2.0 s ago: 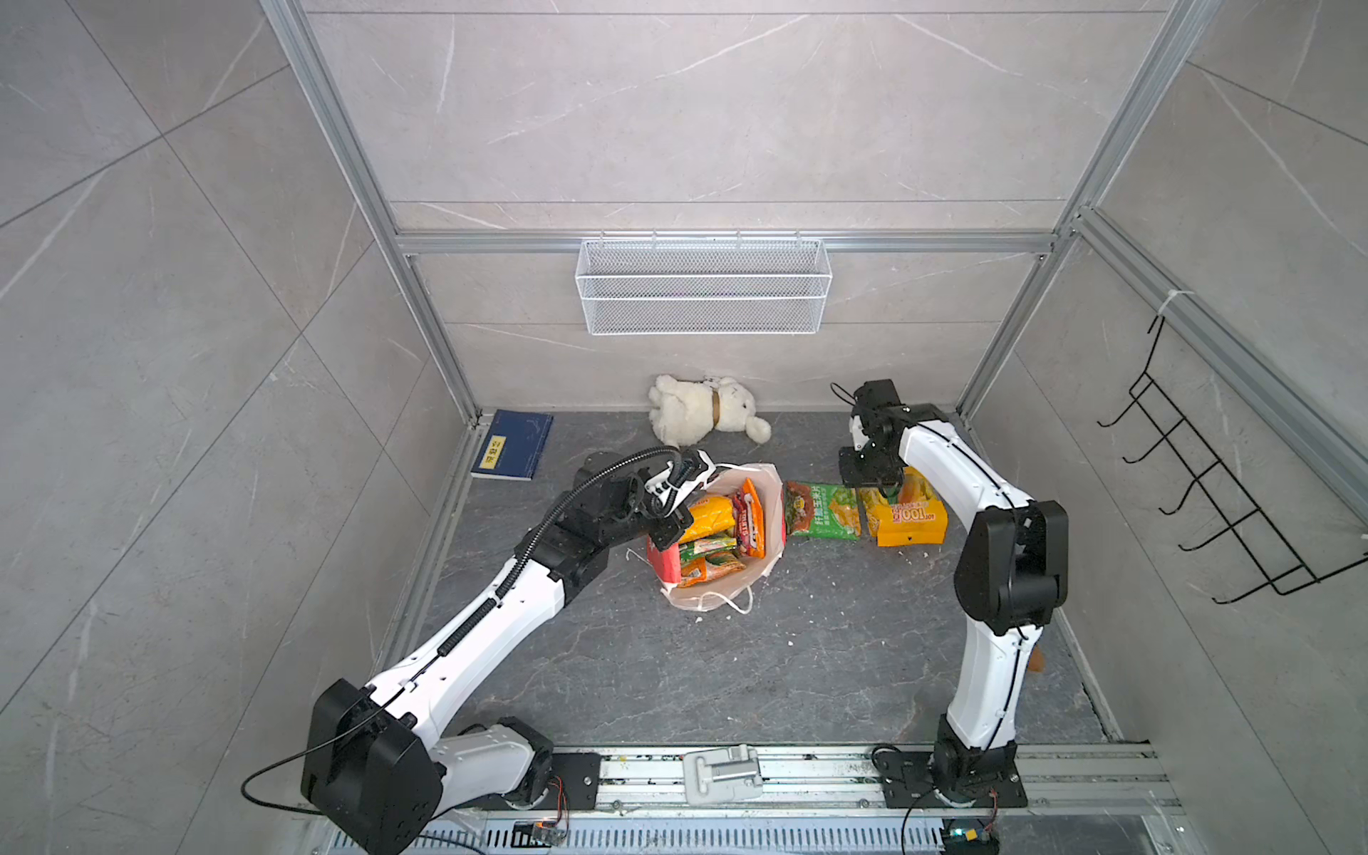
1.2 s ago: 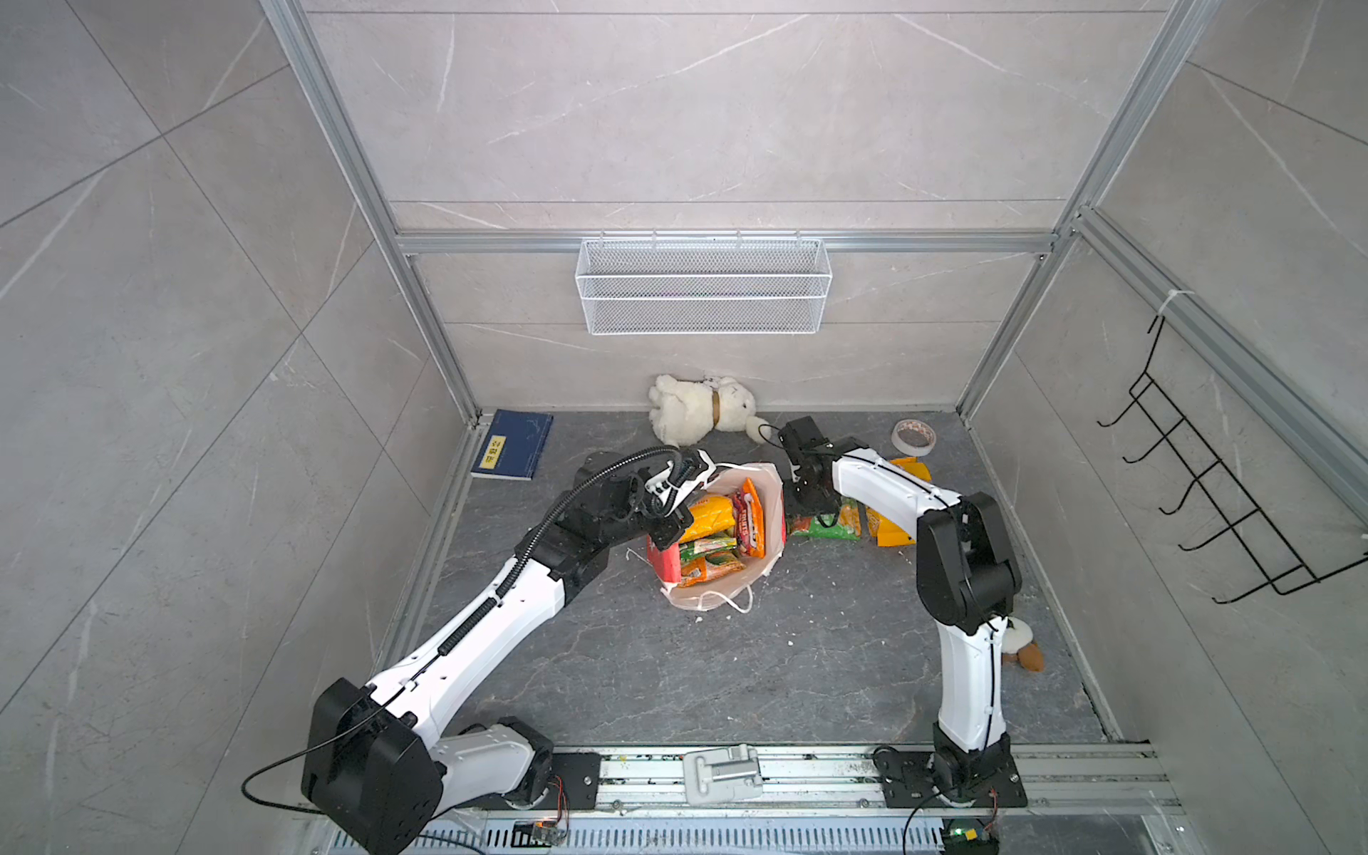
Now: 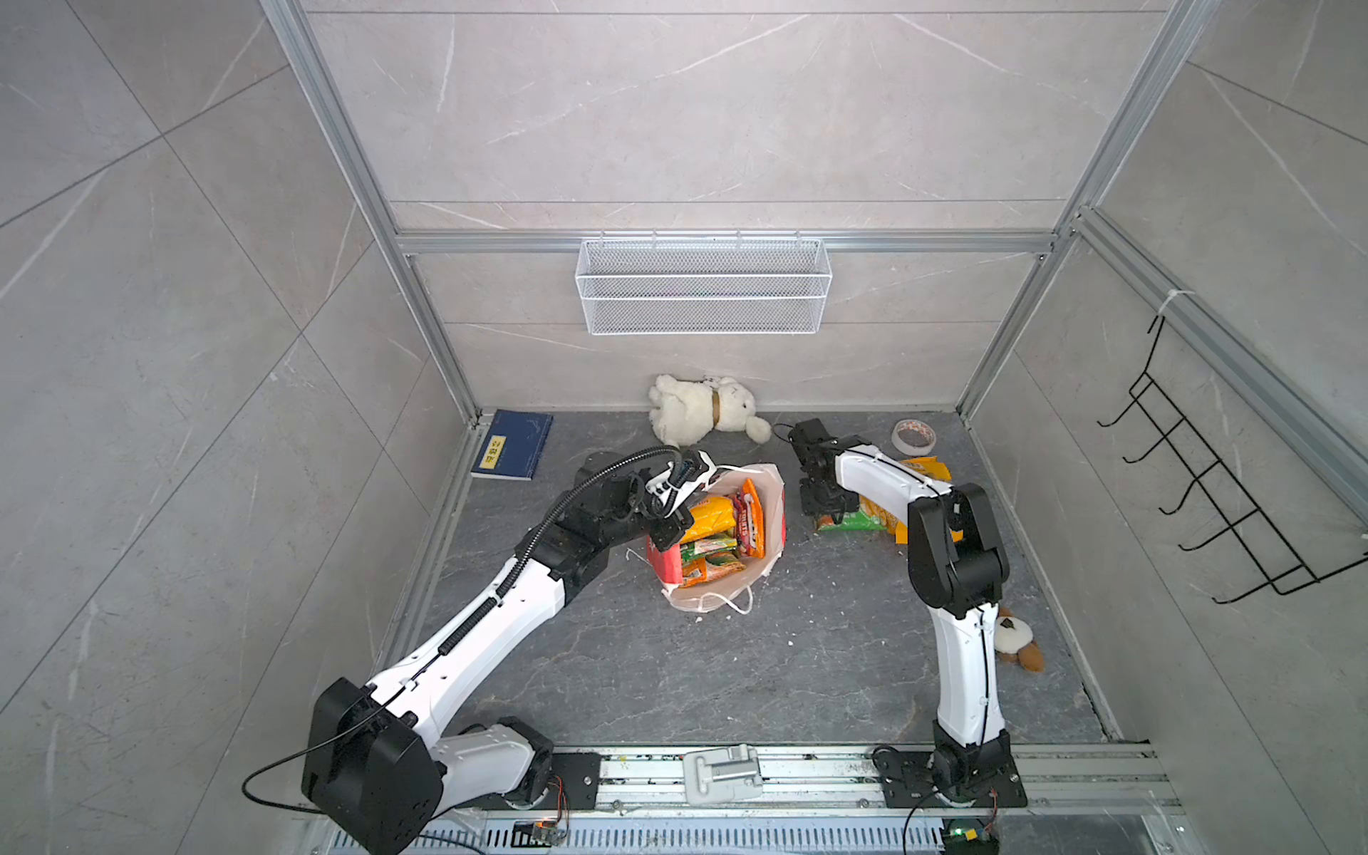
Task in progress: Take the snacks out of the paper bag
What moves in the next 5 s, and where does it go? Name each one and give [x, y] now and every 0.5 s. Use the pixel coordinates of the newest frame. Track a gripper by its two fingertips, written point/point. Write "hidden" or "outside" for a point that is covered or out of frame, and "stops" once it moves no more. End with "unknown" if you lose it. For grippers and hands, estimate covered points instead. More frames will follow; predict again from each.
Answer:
red and white paper bag: [718, 537] [718, 537] [722, 547] [729, 572] [733, 573] [735, 573] [729, 566] [715, 548] [702, 534] [699, 539] [714, 559]
orange and pink candy packet: [748, 519] [748, 519] [750, 527] [767, 550] [772, 554] [772, 554] [764, 547] [744, 530] [726, 516] [718, 518] [736, 540]
yellow snack pouch: [708, 517] [708, 517] [711, 523] [720, 541] [722, 543] [722, 543] [717, 538] [705, 525] [693, 515] [689, 517] [702, 533]
left gripper: [712, 464]/[716, 470] [712, 464]/[716, 470] [714, 478]/[718, 485] [716, 496]/[720, 503] [718, 496]/[722, 502] [717, 493]/[722, 499] [713, 487]/[717, 493] [704, 475]/[708, 482] [696, 467]/[700, 473] [695, 476]/[699, 482] [705, 498]/[710, 505]
right gripper: [810, 511]/[821, 513] [808, 498]/[819, 502] [810, 494]/[813, 511] [772, 554]/[780, 566] [769, 549]/[778, 566] [822, 552]/[828, 572] [810, 579]/[813, 592] [781, 546]/[784, 560] [757, 514]/[759, 529] [754, 507]/[756, 520] [767, 560]/[771, 573]

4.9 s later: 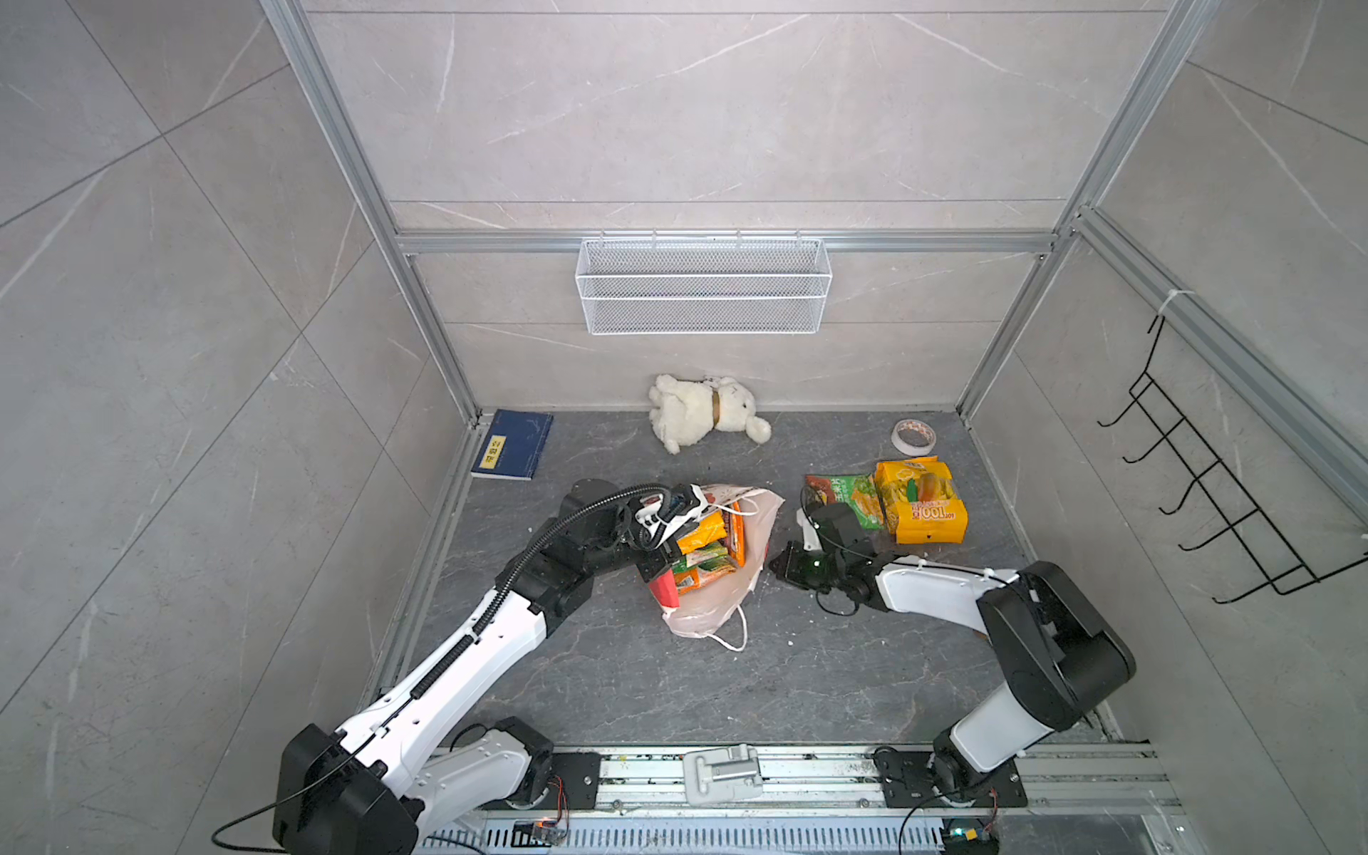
red and white paper bag: [714, 558] [716, 562] [708, 537] [708, 538] [709, 540] [710, 541] [710, 541] [708, 539] [710, 531] [706, 522] [701, 519]
orange and pink candy packet: [735, 539] [740, 543] [712, 522] [715, 523] [719, 525] [720, 526] [720, 524] [720, 522] [720, 518] [718, 511] [714, 508]
right gripper: [767, 560]/[772, 573] [765, 558]/[767, 573] [752, 502]/[755, 519] [751, 508]/[755, 521] [751, 513]/[756, 523] [731, 533]/[737, 543] [716, 534]/[724, 543] [708, 530]/[720, 533] [708, 526]/[722, 524] [705, 520]/[721, 516] [703, 517]/[716, 511]

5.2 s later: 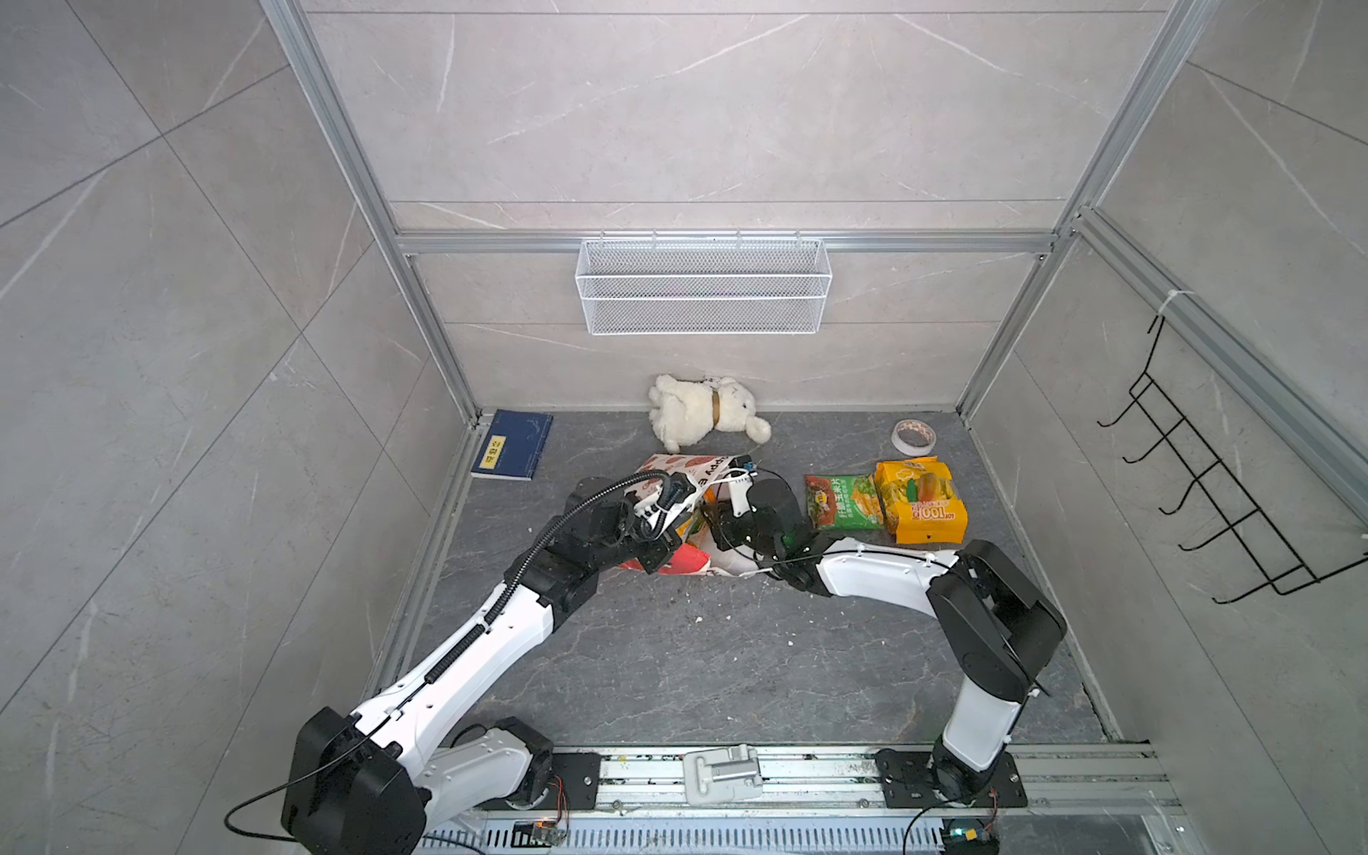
orange and pink candy packet: [712, 507] [714, 509] [711, 507] [710, 507] [710, 507] [728, 495] [762, 471] [819, 439] [829, 441] [793, 469] [789, 480]
left gripper: [695, 485]/[699, 492] [695, 485]/[699, 492] [695, 484]/[699, 490] [696, 482]/[700, 489] [697, 481]/[701, 487] [699, 477]/[703, 484] [693, 466]/[697, 472] [681, 451]/[686, 458] [671, 447]/[676, 453] stops
right gripper: [701, 515]/[714, 509] [705, 518]/[717, 512] [706, 513]/[715, 508] [705, 513]/[712, 508] [703, 515]/[710, 511] [733, 509]/[737, 504] [780, 491]/[783, 486] [839, 462]/[841, 455] [839, 455]/[841, 449] [800, 474]/[802, 468] [798, 482]/[800, 476]

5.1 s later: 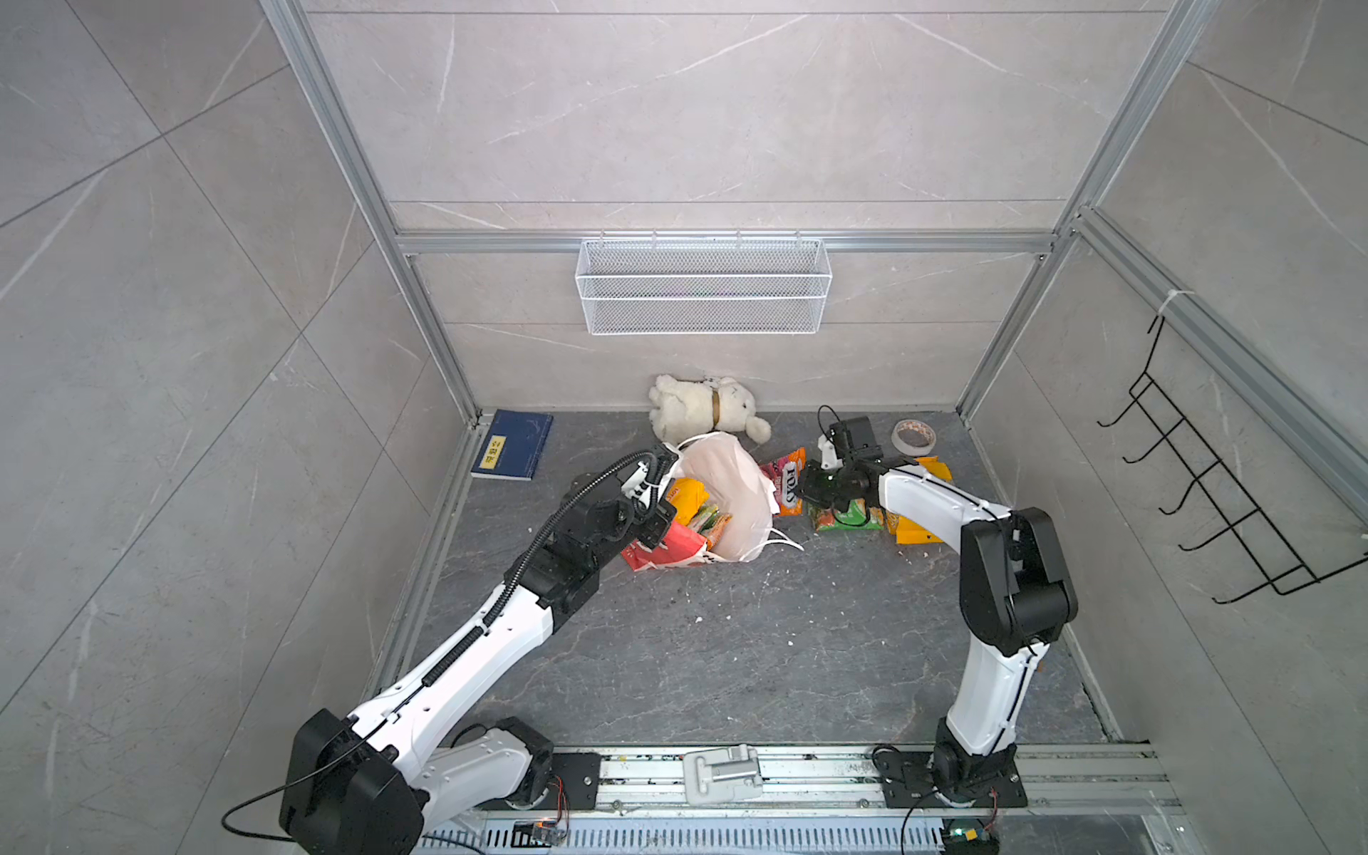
red and white paper bag: [708, 504] [708, 504] [708, 504] [708, 504] [708, 504] [708, 504] [709, 507] [712, 512] [720, 524] [731, 540] [735, 545]
orange and pink candy packet: [789, 481] [794, 494] stops
yellow snack pouch: [686, 500] [686, 500] [686, 500] [686, 500] [686, 500] [686, 500] [689, 503] [692, 506] [699, 516] [708, 532] [711, 540]
left gripper: [669, 449]/[673, 455] [669, 449]/[673, 455] [669, 449]/[673, 455] [669, 449]/[673, 455] [669, 449]/[673, 455] [669, 449]/[673, 455] [674, 453]/[678, 459] [682, 460]/[686, 466] [693, 474]/[697, 480] [705, 492]/[709, 498] [708, 496]/[712, 502]
right gripper: [797, 483]/[799, 477] [795, 495]/[797, 488] [795, 502]/[797, 496] [798, 504]/[800, 496] [806, 504]/[808, 492] [813, 504]/[815, 488] [818, 493]/[819, 478] [824, 475]/[824, 463] [799, 503]/[803, 492] [747, 561]/[757, 549] [728, 559]/[739, 544]

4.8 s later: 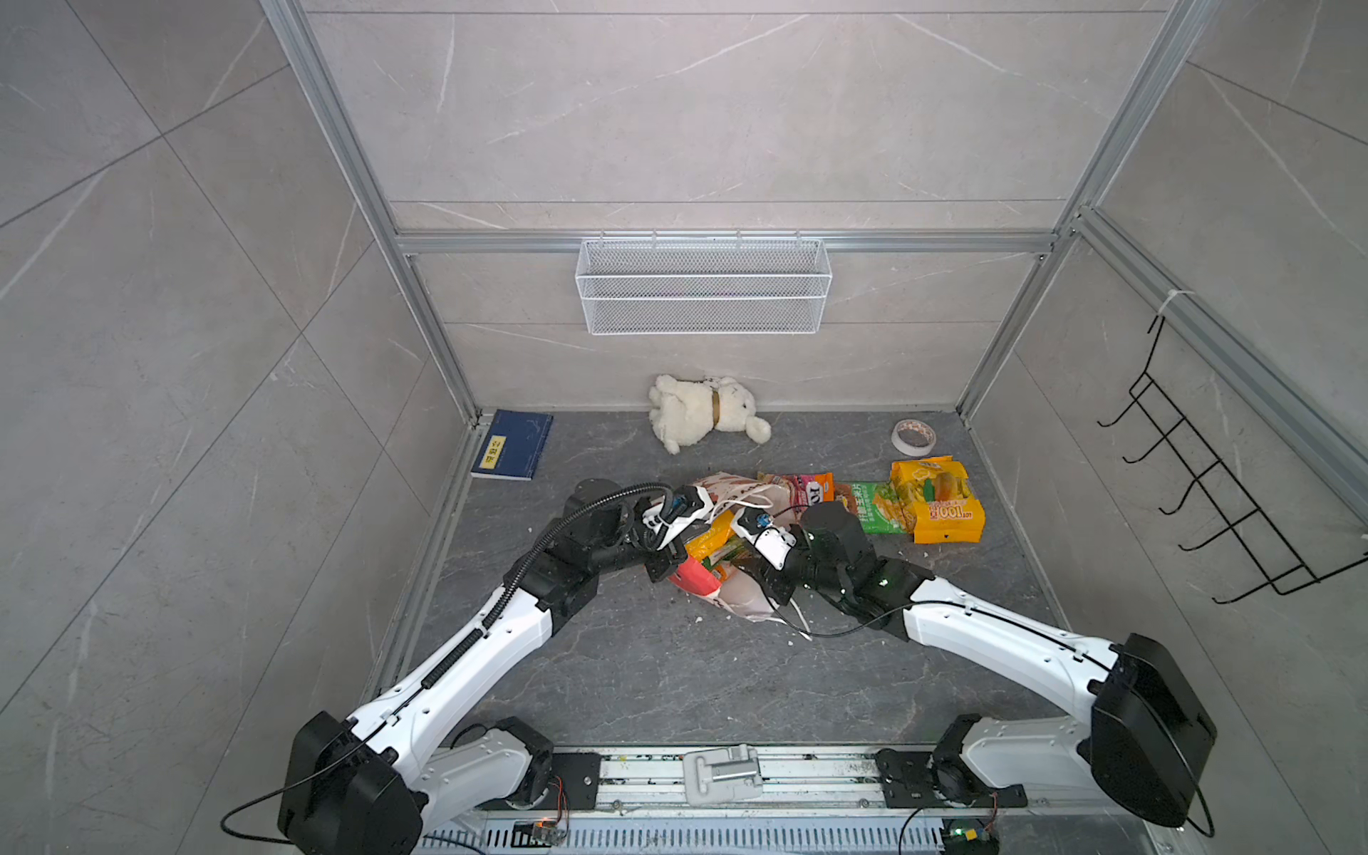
yellow snack pouch: [712, 539] [710, 542] [708, 545] [709, 543] [705, 542] [704, 541] [710, 542] [718, 545] [727, 548] [753, 537] [802, 506]
right gripper: [733, 560]/[744, 545] [721, 558]/[731, 543] [713, 556]/[724, 541] [714, 554]/[725, 539] [706, 553]/[717, 538] [703, 549]/[711, 537] [712, 545]/[718, 537] [727, 541]/[731, 534] [744, 537]/[748, 530] [779, 524]/[783, 518] [839, 499]/[843, 493]

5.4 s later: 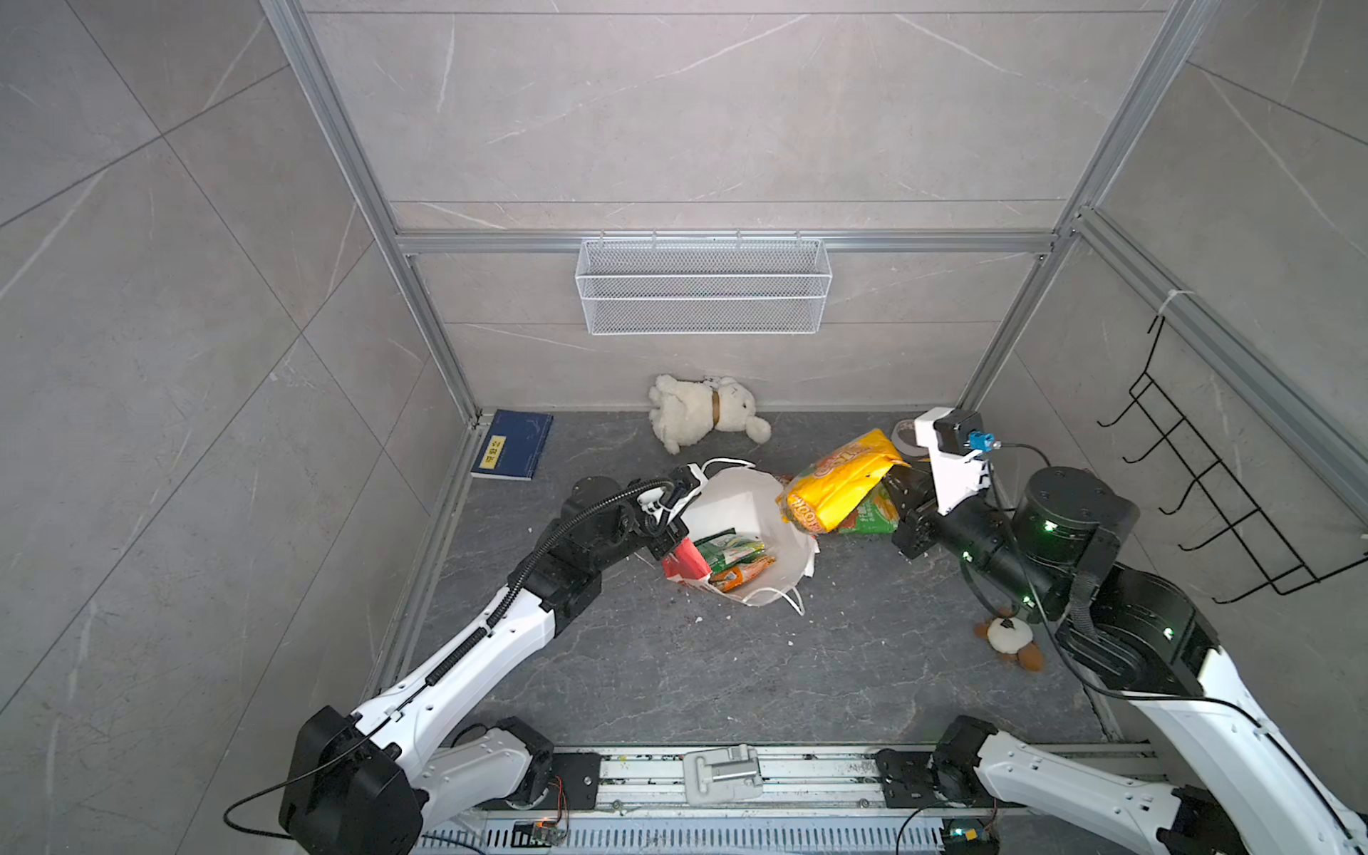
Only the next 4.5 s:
red and white paper bag: [737, 537] [722, 527] [707, 519] [691, 517] stops
yellow snack pouch: [842, 481] [848, 498] [857, 516] [875, 543] [881, 579] [868, 556] [879, 551] [833, 555] [810, 560] [813, 567]
left gripper: [697, 470]/[701, 477] [681, 461]/[686, 467] [671, 455]/[676, 462] [683, 465]/[687, 472] stops
right gripper: [887, 479]/[891, 472] [888, 494]/[890, 488] [891, 513]/[891, 507] [897, 545]/[897, 539] [900, 573]/[900, 566] [893, 560]/[893, 554] [896, 558]/[896, 551] [850, 563]/[850, 557] [832, 569]/[832, 561] [833, 557]/[844, 540]

